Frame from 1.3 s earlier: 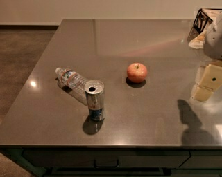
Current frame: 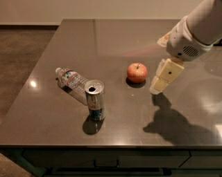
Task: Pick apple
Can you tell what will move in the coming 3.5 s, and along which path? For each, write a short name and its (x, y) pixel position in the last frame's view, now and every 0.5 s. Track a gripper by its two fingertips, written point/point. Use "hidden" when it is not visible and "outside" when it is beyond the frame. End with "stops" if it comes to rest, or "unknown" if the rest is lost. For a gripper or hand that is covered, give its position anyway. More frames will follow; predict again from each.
red apple: (137, 73) (137, 73) (137, 73) (137, 73) (137, 73) (137, 72) (141, 66) (145, 59)
robot gripper: (153, 92)/(158, 43) (145, 90)/(151, 45) (137, 87)/(143, 48) (135, 88)/(140, 52) (134, 89)/(137, 57) (135, 83)/(137, 61) (139, 76)/(139, 57) (143, 69)/(143, 50)

